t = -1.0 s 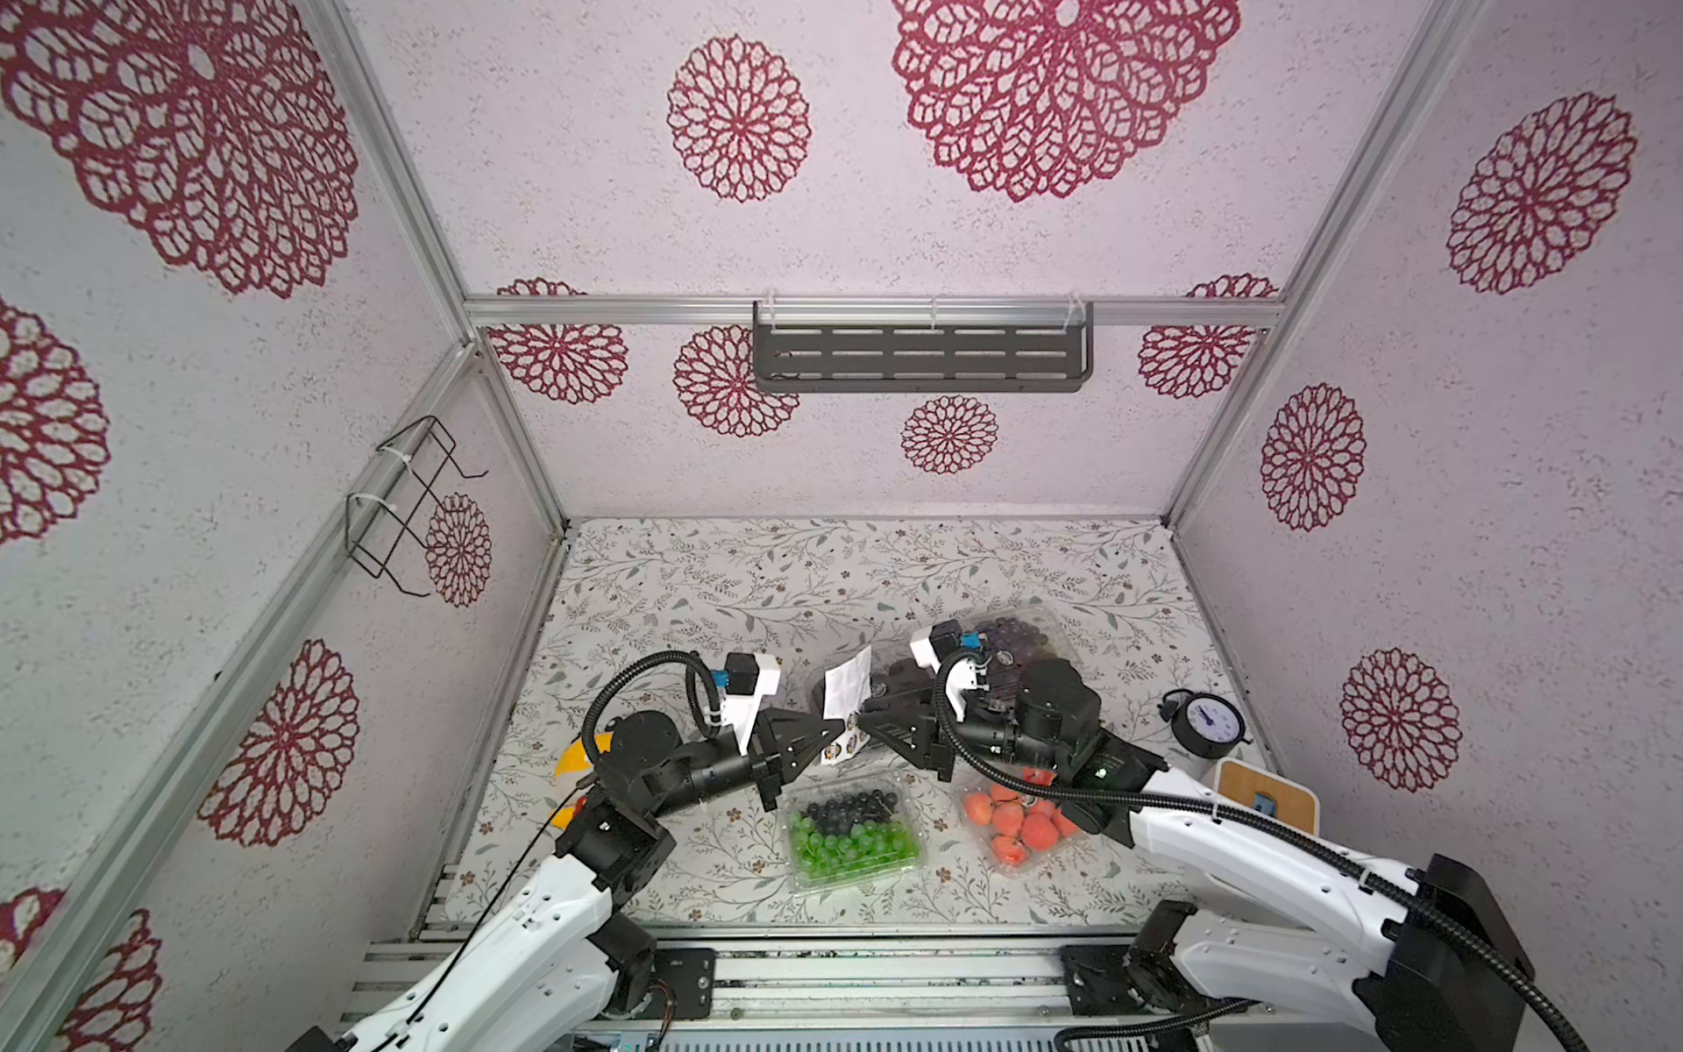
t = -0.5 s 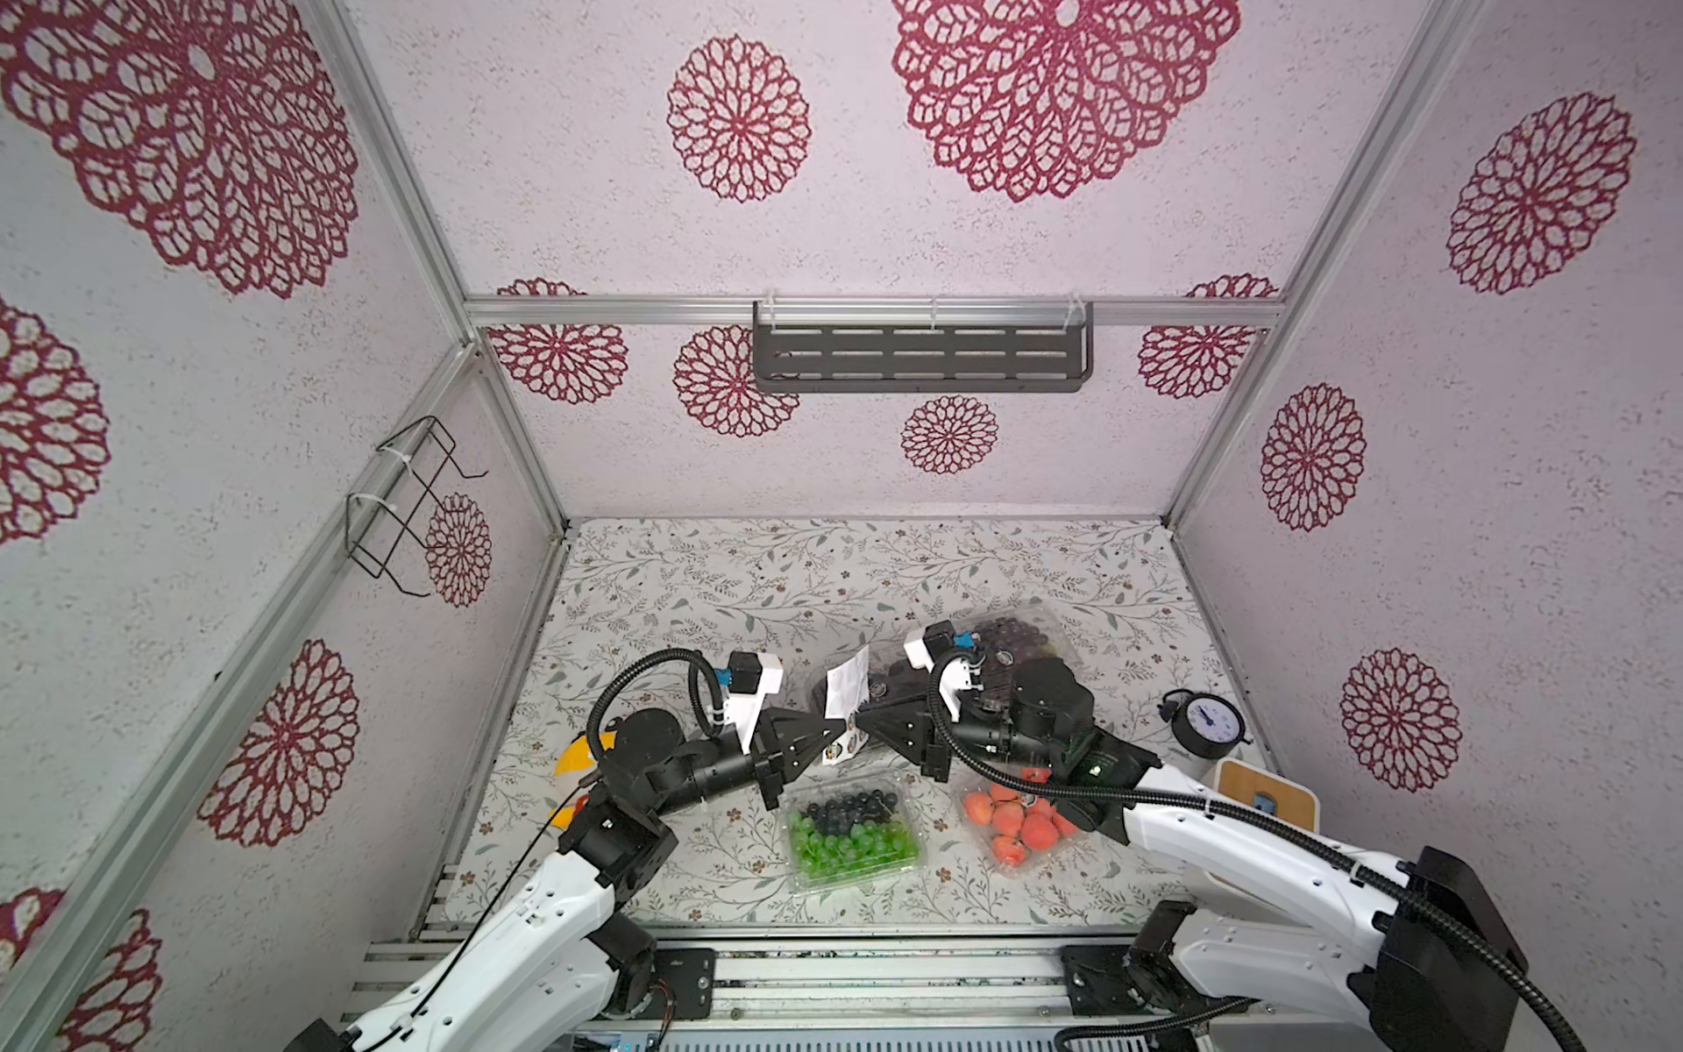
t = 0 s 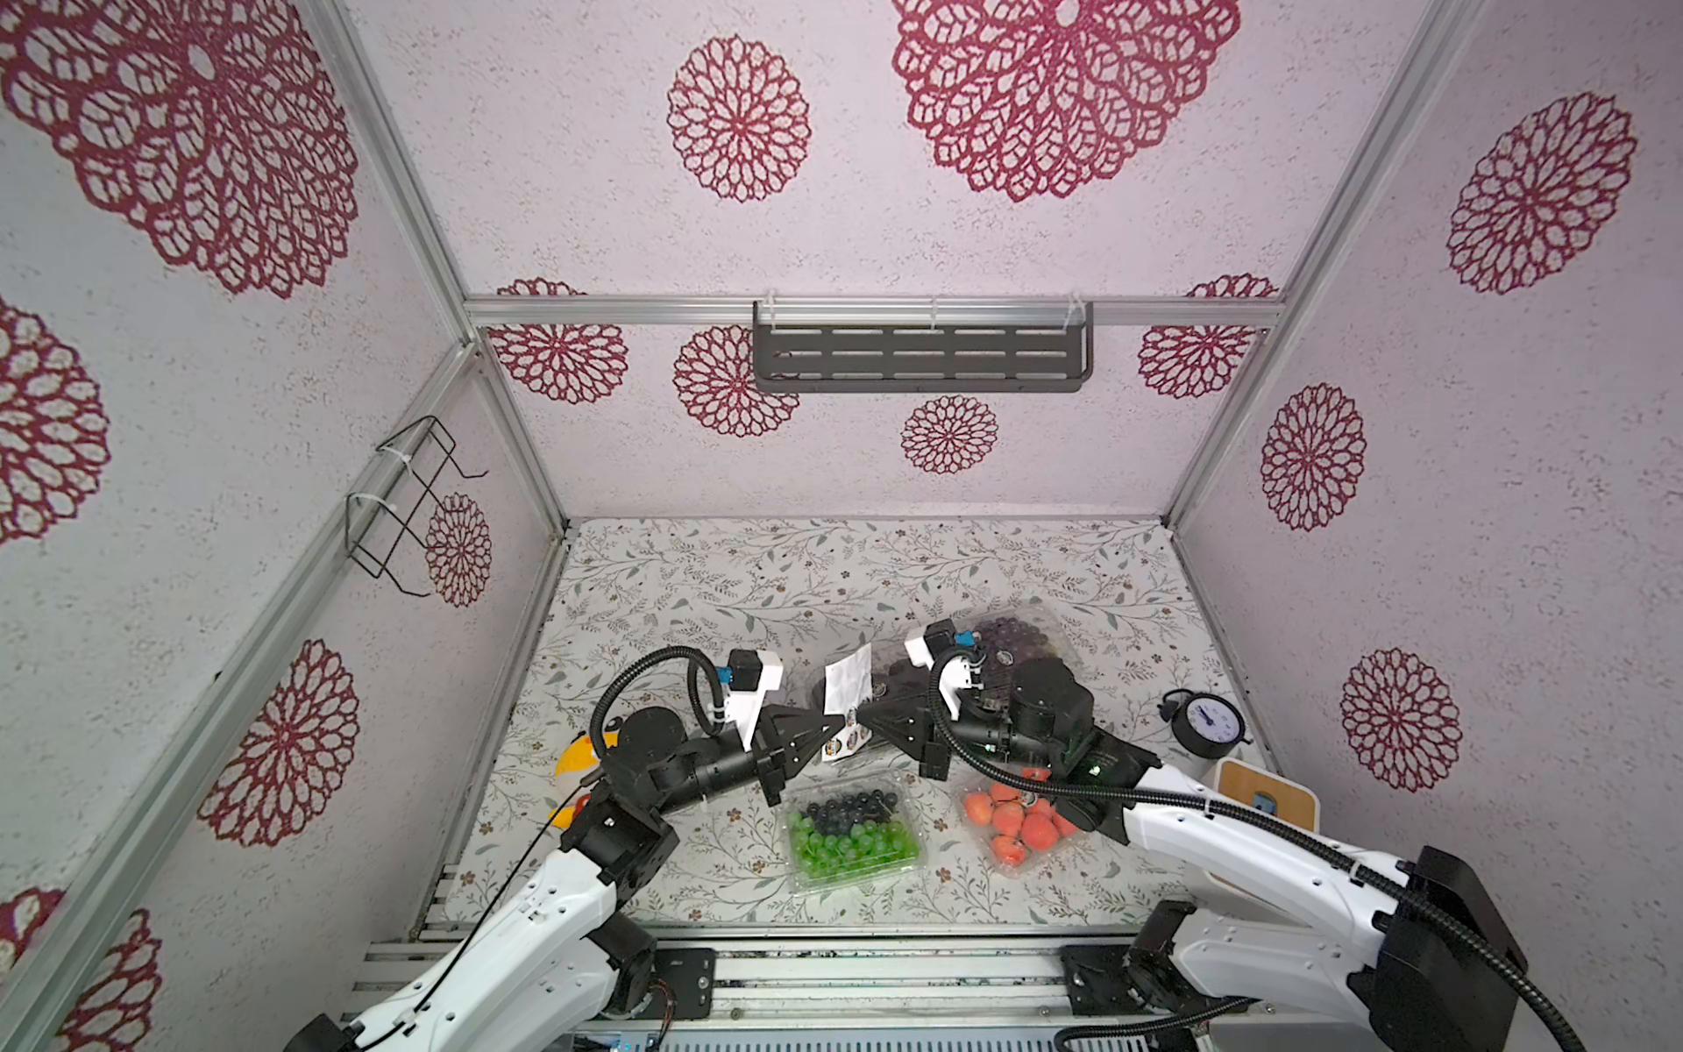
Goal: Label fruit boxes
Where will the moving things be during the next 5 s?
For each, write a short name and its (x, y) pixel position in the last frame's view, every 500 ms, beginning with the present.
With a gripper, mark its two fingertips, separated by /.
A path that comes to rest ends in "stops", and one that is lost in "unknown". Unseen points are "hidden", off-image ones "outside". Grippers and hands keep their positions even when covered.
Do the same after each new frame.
white sticker sheet: (847, 702) (836, 685) (794, 663) (765, 690) (773, 712) (771, 716) stops
small round sticker: (855, 734) (857, 722) (878, 707) hidden hidden hidden hidden hidden hidden (852, 813) (852, 813)
robot's left gripper: (841, 717)/(841, 718) (838, 705)/(839, 706) (793, 668)/(794, 669) (771, 709)/(773, 709) (779, 727)/(780, 727) (775, 733)/(777, 734) stops
robot's right gripper: (856, 717)/(857, 717) (856, 716)/(856, 716) (870, 722)/(871, 722) (853, 812)/(854, 812) (857, 807)/(858, 807) (852, 815)/(853, 816) (859, 812)/(861, 814) (842, 809)/(868, 818) (858, 802)/(876, 806) (856, 798)/(857, 798) (848, 802)/(849, 802)

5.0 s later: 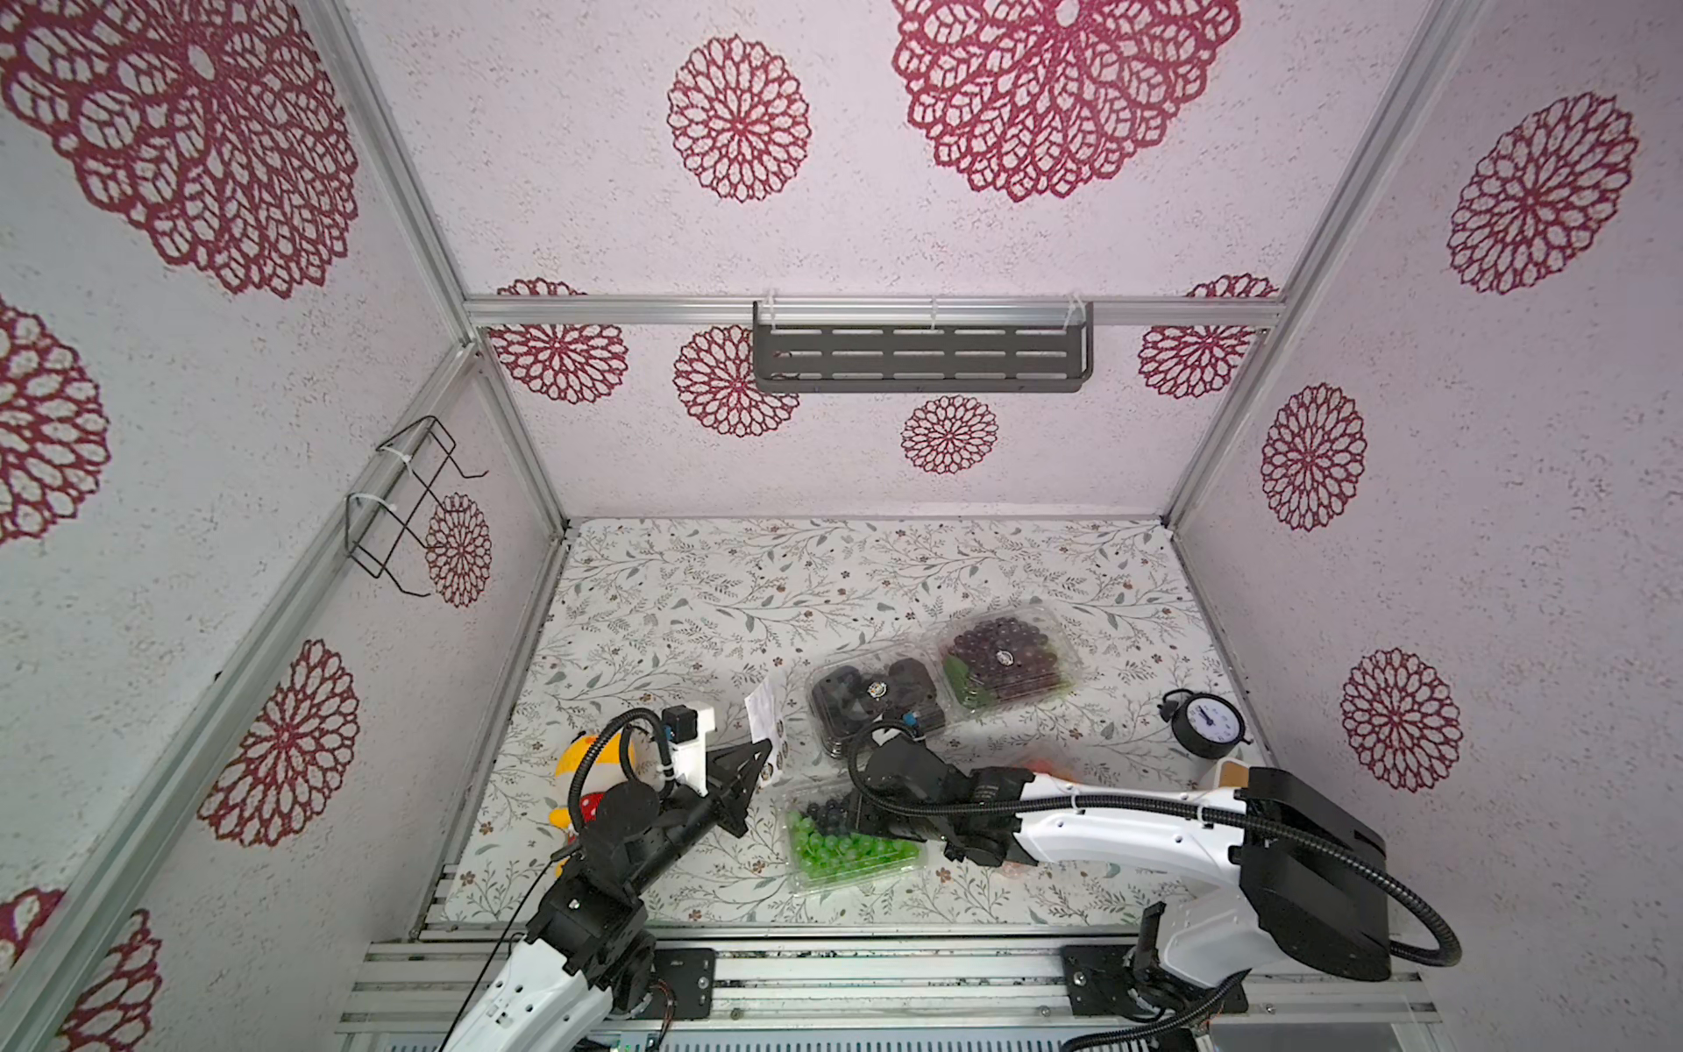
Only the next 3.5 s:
white sticker sheet: (763, 723) (765, 723) (752, 706) (731, 681) stops
robot's left gripper: (768, 744)/(770, 745) (769, 744)/(770, 744) (760, 707)/(761, 707) (745, 653)/(746, 652) (715, 684)/(725, 680) (666, 677)/(726, 656) (586, 648)/(654, 636) (575, 666)/(639, 649)
robot's right gripper: (848, 802)/(849, 802) (852, 816)/(853, 816) (857, 793)/(868, 793) (917, 679)/(939, 679) (936, 669)/(955, 669) (966, 630)/(1002, 638) (1084, 651)/(1151, 663) (1091, 666)/(1159, 678)

